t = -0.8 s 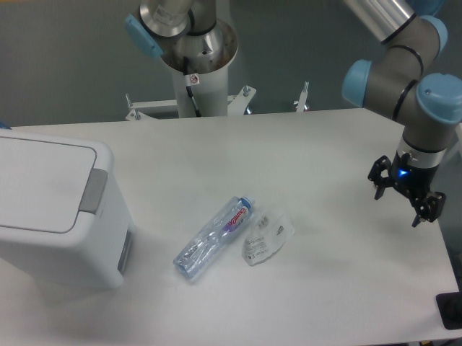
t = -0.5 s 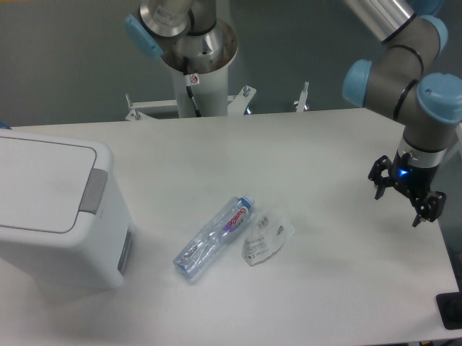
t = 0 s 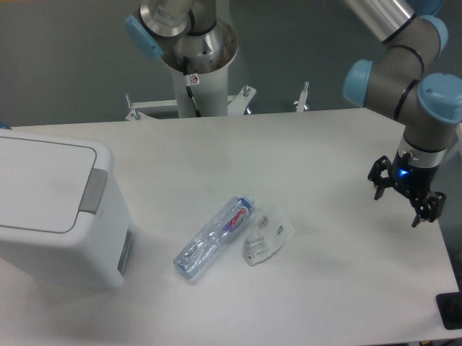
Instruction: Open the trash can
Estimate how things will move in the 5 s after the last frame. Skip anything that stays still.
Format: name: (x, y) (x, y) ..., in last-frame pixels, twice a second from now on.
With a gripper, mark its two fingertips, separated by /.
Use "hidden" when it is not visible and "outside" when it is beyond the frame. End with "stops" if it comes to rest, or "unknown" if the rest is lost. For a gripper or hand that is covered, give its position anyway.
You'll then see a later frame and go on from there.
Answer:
gripper: (418, 223)/(382, 198) (420, 220)/(384, 196) (423, 218)/(387, 194) (401, 235)/(356, 217) (364, 249)/(317, 234) (301, 249)/(255, 237) (263, 247)/(212, 238) (212, 219)/(156, 212) (171, 211)/(111, 202) (151, 210)/(91, 198) (146, 199)/(89, 186)

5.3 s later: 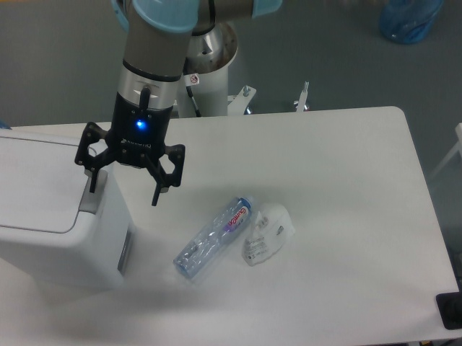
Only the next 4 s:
gripper: (153, 203)/(96, 191) (161, 206)/(105, 196) (164, 207)/(109, 199) (154, 204)/(98, 197) (153, 206)/(97, 199) (153, 206)/(98, 200) (152, 206)/(98, 200) (151, 204)/(95, 197) (246, 215)/(193, 212)

